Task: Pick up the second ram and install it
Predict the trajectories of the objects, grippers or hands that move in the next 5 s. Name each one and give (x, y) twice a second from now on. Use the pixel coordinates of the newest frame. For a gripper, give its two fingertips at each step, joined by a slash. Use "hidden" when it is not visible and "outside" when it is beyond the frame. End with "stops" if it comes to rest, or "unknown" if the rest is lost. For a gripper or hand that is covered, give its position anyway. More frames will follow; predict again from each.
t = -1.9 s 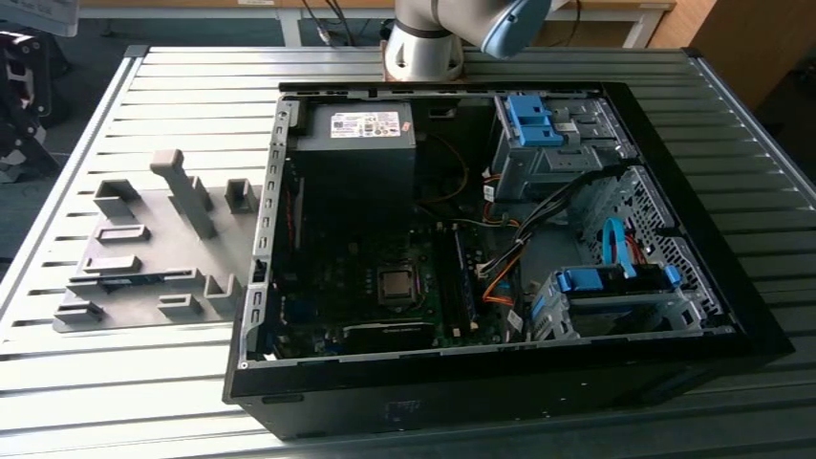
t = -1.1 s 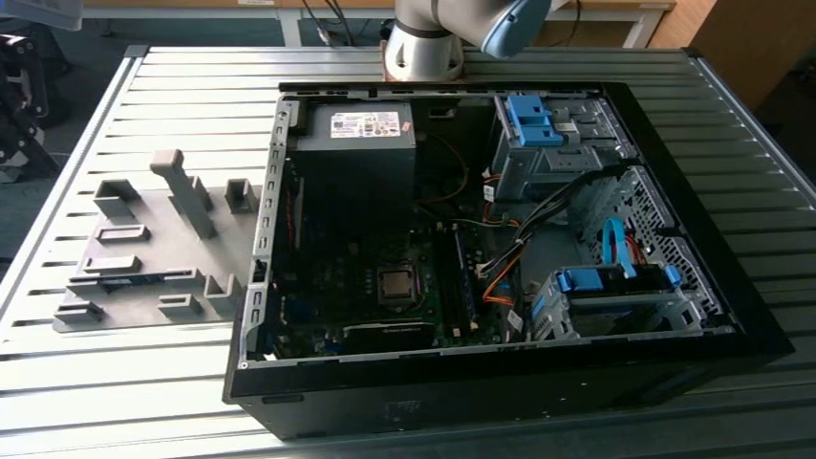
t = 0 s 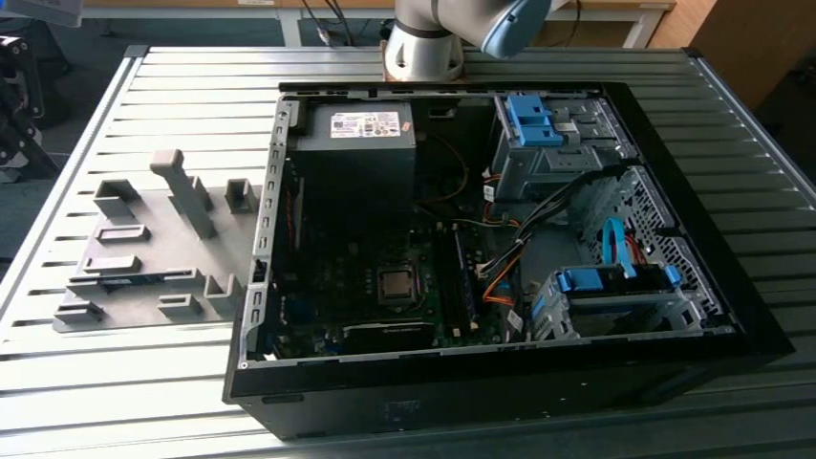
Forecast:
gripper: (37, 192)/(37, 193) (43, 187)/(36, 200) (50, 188)/(40, 207) (57, 188)/(41, 219) (62, 196)/(46, 226) (67, 201)/(52, 232) (68, 202)/(52, 232) (68, 202)/(52, 233) (70, 205)/(54, 236) (72, 210)/(57, 240) (75, 215)/(61, 245)

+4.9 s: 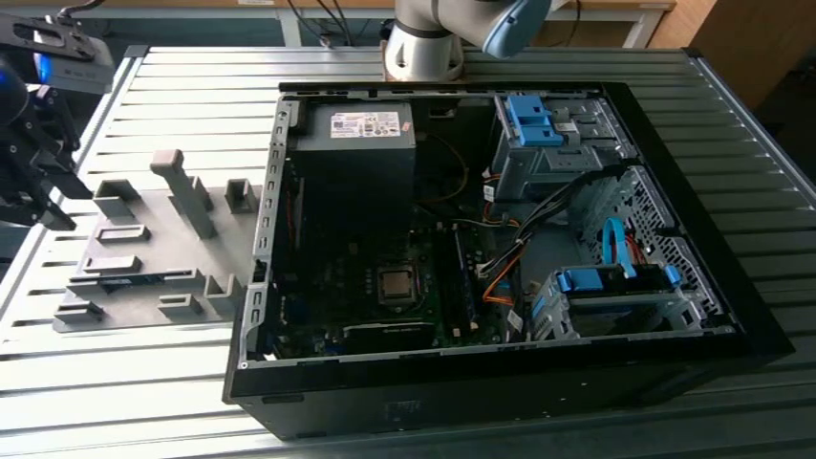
gripper: (75, 214)/(60, 244) (77, 219)/(62, 249) (78, 222)/(64, 252) (78, 223)/(64, 253) (79, 224)/(65, 254) (81, 227)/(68, 257) (84, 230)/(70, 260) (85, 233)/(72, 263) (86, 233)/(73, 263) (87, 236)/(73, 266) (90, 241)/(77, 271)

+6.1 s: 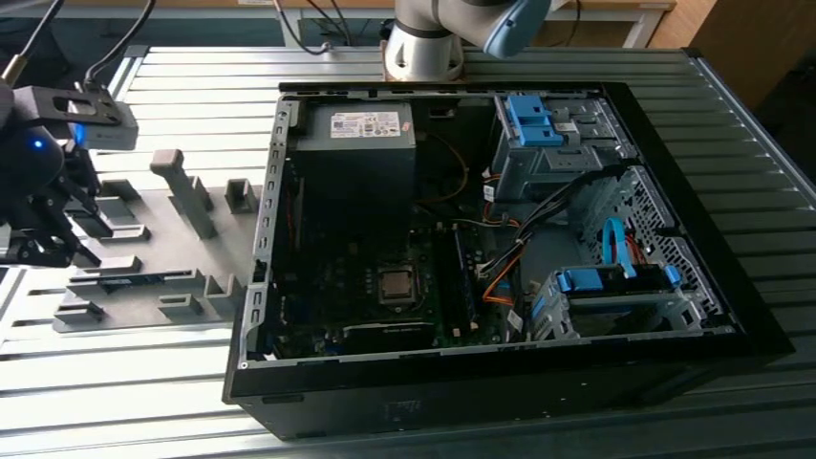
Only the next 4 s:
gripper: (97, 251)/(86, 280) (101, 256)/(90, 285) (105, 259)/(94, 287) (109, 263)/(99, 291) (113, 267)/(103, 295) (114, 268)/(105, 296) (115, 269)/(106, 296) (118, 272)/(109, 299) (121, 275)/(112, 303)

